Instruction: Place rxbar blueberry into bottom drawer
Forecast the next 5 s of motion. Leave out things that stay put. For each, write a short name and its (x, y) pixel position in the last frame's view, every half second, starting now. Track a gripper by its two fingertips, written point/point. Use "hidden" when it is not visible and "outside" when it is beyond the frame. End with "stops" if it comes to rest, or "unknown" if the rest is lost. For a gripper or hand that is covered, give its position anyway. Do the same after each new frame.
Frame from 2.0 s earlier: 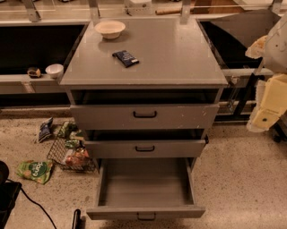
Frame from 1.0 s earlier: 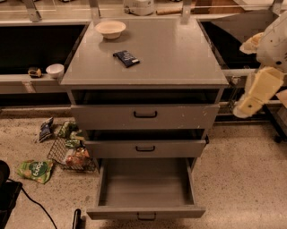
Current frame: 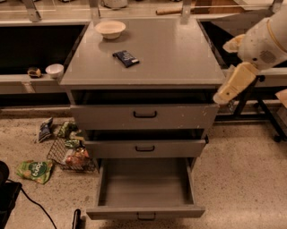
white gripper with yellow fingers: (217, 100)/(224, 47) (203, 82)/(210, 39) (186, 68)/(195, 31) (181, 67)/(191, 31) (170, 63)/(182, 30) (160, 61)/(172, 31) (149, 60)/(163, 32) (139, 59)/(154, 33) (129, 58)/(144, 34) (122, 62)/(138, 40) (119, 67)/(137, 46)

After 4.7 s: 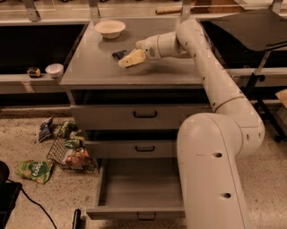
dark blue snack bar: (126, 59) (126, 59) (126, 59) (125, 58) (123, 58) (124, 56) (124, 45) (124, 36) (124, 37) (115, 43) (111, 62)
white gripper with yellow fingers: (120, 64)/(137, 44) (118, 68)/(137, 48) (118, 69)/(137, 49) (120, 67)/(134, 51) (123, 61)/(127, 55) (124, 60)/(128, 53) (125, 50)/(129, 41) (125, 42)/(130, 32) (125, 42)/(130, 33) (118, 49)/(120, 37) (115, 68)/(115, 53)

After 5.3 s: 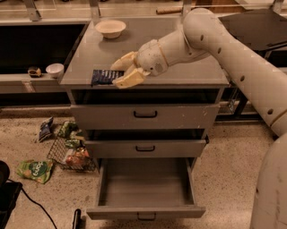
dark blue snack bar: (109, 77) (109, 79) (112, 95) (114, 115) (115, 129) (117, 142) (123, 153) (131, 160) (133, 171) (134, 179) (137, 179)
white gripper with yellow fingers: (114, 83)/(112, 68) (114, 85)/(112, 70) (116, 100)/(113, 86) (118, 119)/(115, 105) (119, 134)/(116, 120) (121, 147)/(118, 134) (126, 157)/(125, 145) (134, 164)/(133, 152) (136, 175)/(136, 163) (137, 183)/(137, 172) (140, 183)/(140, 172)

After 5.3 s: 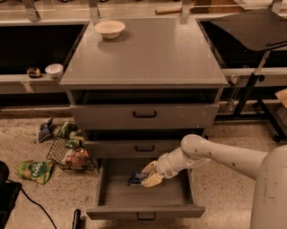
dark blue snack bar: (139, 179) (152, 179) (161, 178) (164, 178) (164, 178) (164, 178) (163, 177) (163, 177) (162, 178) (161, 180) (164, 185)
white gripper with yellow fingers: (143, 183)/(143, 173) (155, 184)/(155, 173) (163, 184)/(165, 174) (166, 183)/(168, 173) (165, 183)/(168, 174) (166, 183)/(168, 174) (165, 182)/(167, 174) (164, 182)/(167, 174) (164, 182)/(166, 174) (163, 184)/(165, 176) (163, 187)/(167, 174)

